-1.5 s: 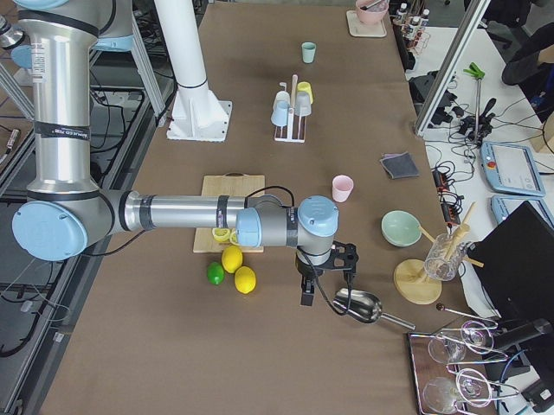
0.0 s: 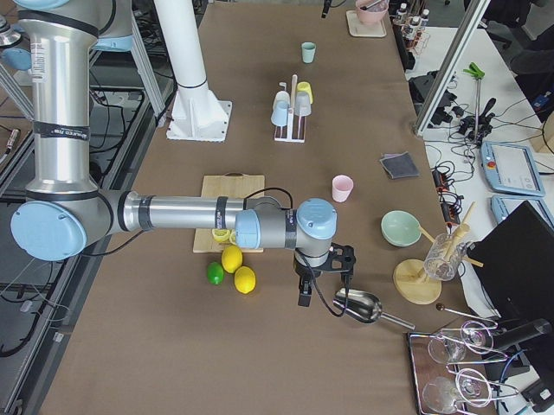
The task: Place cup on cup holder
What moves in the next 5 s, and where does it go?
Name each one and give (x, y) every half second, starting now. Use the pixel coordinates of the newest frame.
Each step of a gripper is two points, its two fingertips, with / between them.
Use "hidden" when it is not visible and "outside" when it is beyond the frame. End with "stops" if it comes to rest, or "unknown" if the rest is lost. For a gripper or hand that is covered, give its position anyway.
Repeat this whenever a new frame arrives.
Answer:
robot's left gripper: (326, 3)/(323, 13) (331, 25)/(324, 36) (330, 28)/(321, 38) (327, 37)/(317, 45) (322, 43)/(312, 51) (321, 44)/(309, 51) (316, 48)/(305, 54) (316, 48)/(304, 54) (314, 49)/(302, 54) (312, 46)/(301, 51) (312, 45)/(301, 50)
robot's right gripper: (308, 271)/(305, 300) (306, 271)/(303, 300) (310, 266)/(307, 295) (328, 234)/(329, 260) (348, 200)/(352, 223) (359, 178)/(366, 199) (367, 161)/(375, 180) (368, 168)/(376, 188) (372, 173)/(378, 192) (363, 173)/(368, 192) (347, 176)/(353, 195)

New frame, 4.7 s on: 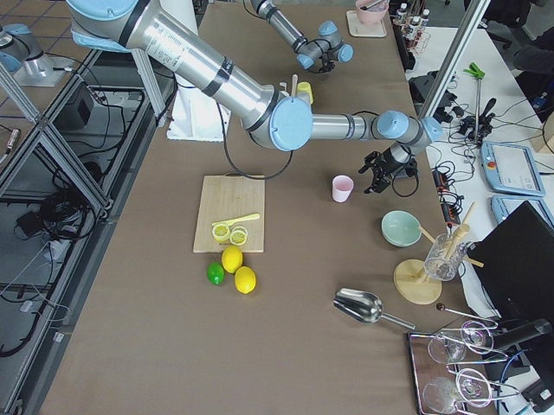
pink cup: (343, 188) (343, 188) (342, 190) (341, 192) (340, 192) (340, 192) (339, 192) (340, 192) (342, 191) (351, 183) (361, 174)
mint green cup: hidden hidden hidden hidden hidden hidden (318, 36) (318, 31) (317, 27) (310, 38) (303, 47)
robot's left gripper: (312, 46)/(301, 50) (311, 46)/(300, 50) (311, 46)/(300, 50) (311, 46)/(300, 50) (312, 44)/(303, 47) (322, 33)/(313, 37) (319, 34)/(310, 40) (318, 33)/(311, 38) (322, 27)/(313, 32) (320, 34)/(311, 38) (308, 49)/(298, 54)
robot's right gripper: (356, 173)/(361, 192) (343, 181)/(349, 200) (340, 185)/(347, 204) (337, 185)/(344, 203) (335, 188)/(342, 206) (333, 189)/(341, 207) (332, 187)/(340, 206) (332, 187)/(340, 205) (333, 190)/(339, 203) (339, 183)/(346, 196) (354, 172)/(363, 186)

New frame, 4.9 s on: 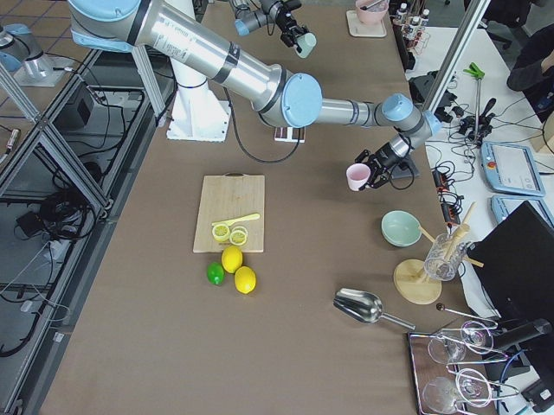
pink cup: (358, 177) (369, 166) (370, 155) (366, 145) (362, 135) (357, 121) (351, 108) (342, 99) (329, 94) (315, 89) (309, 89)
mint green cup: (306, 45) (295, 52) (290, 58) (288, 64) (286, 71) (285, 73) (285, 74) (284, 78) (283, 82) (283, 87) (282, 89)
robot's left gripper: (311, 47)/(301, 52) (301, 51)/(292, 58) (293, 63)/(283, 69) (291, 68)/(281, 74) (292, 71)/(283, 78) (292, 74)/(283, 81) (291, 76)/(283, 83) (292, 75)/(281, 83) (293, 72)/(280, 81) (298, 59)/(286, 68) (316, 58)/(305, 69)
robot's right gripper: (350, 175)/(358, 188) (363, 164)/(372, 177) (364, 158)/(373, 170) (364, 152)/(373, 164) (364, 132)/(373, 144) (359, 112)/(369, 124) (351, 95)/(363, 106) (339, 85)/(352, 95) (324, 76)/(337, 86) (309, 75)/(322, 84) (309, 80)/(323, 89)

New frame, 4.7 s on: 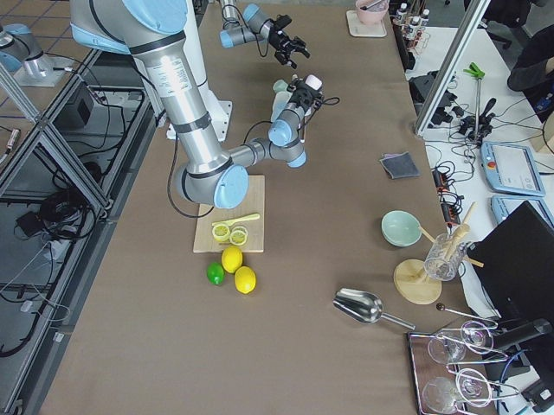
pink cup: (309, 87) (310, 90) (310, 93) (310, 95) (308, 96) (306, 97) (304, 99) (303, 103) (303, 108) (302, 113) (302, 114)
robot's left gripper: (308, 57)/(296, 67) (319, 57)/(310, 68) (321, 47)/(317, 58) (318, 30)/(317, 39) (313, 8)/(313, 16) outside/(309, 4) outside/(307, 2) outside stops
robot's right gripper: (307, 77)/(320, 86) (313, 81)/(326, 90) (313, 83)/(326, 92) (309, 85)/(322, 93) (306, 85)/(319, 93) (303, 88)/(316, 96) (302, 89)/(315, 97) (303, 89)/(316, 98) (300, 89)/(318, 99) (302, 87)/(320, 99) (324, 81)/(343, 93)

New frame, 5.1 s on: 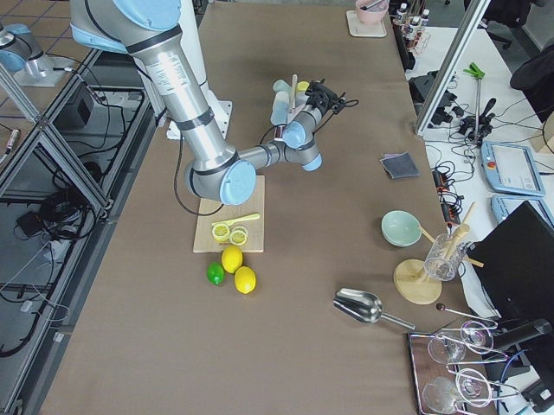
robot's right gripper: (333, 79)/(352, 92) (363, 101)/(378, 116) (358, 136)/(368, 152) (342, 164)/(346, 183) (318, 205)/(318, 226) (297, 247)/(292, 273) (290, 270)/(281, 299) (292, 270)/(283, 299) stops

